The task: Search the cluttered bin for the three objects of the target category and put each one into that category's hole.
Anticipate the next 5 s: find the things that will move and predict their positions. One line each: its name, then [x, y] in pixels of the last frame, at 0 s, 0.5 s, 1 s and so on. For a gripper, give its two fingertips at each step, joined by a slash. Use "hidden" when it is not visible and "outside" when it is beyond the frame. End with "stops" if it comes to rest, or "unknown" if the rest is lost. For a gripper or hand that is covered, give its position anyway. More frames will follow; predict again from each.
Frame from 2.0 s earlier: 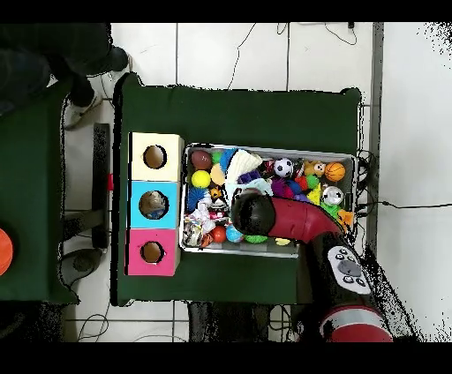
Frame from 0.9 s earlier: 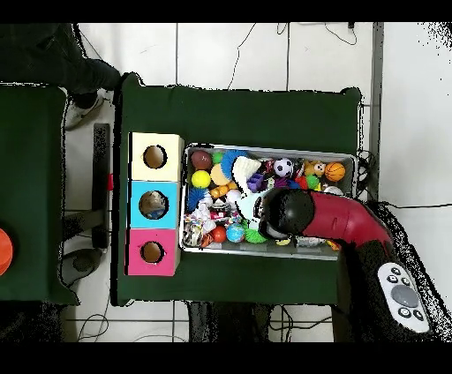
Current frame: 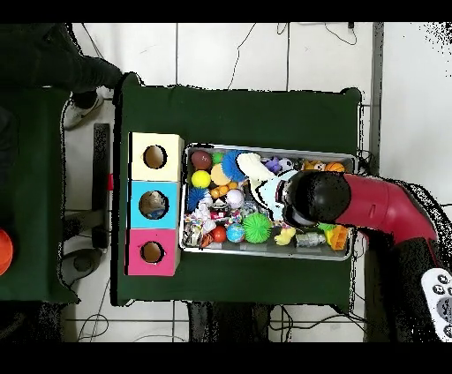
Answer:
mint green cloth: [284, 197] [297, 193] [305, 191] [309, 189] [311, 187] stops
cream cloth: [257, 174] [267, 175] [272, 176] stops
gripper: [297, 194]/[297, 194] [312, 191]/[312, 191] [320, 191]/[320, 191] [325, 186]/[326, 186] [319, 182]/[334, 184] [315, 180]/[330, 181] [291, 177]/[306, 178] [262, 181]/[276, 180] [255, 194]/[268, 193] [260, 205]/[273, 205] [257, 212]/[270, 211]

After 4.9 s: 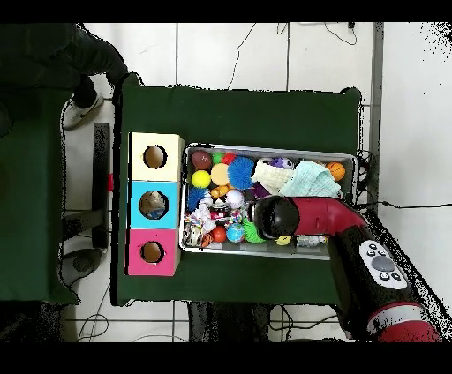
gripper: [259, 210]/[272, 209] [252, 218]/[265, 217] [247, 218]/[259, 217] [245, 218]/[258, 217] [245, 217]/[258, 216] [246, 214]/[259, 213] [246, 214]/[258, 213] [246, 211]/[258, 210] [246, 206]/[258, 205] [247, 203]/[260, 202] [248, 202]/[260, 202]

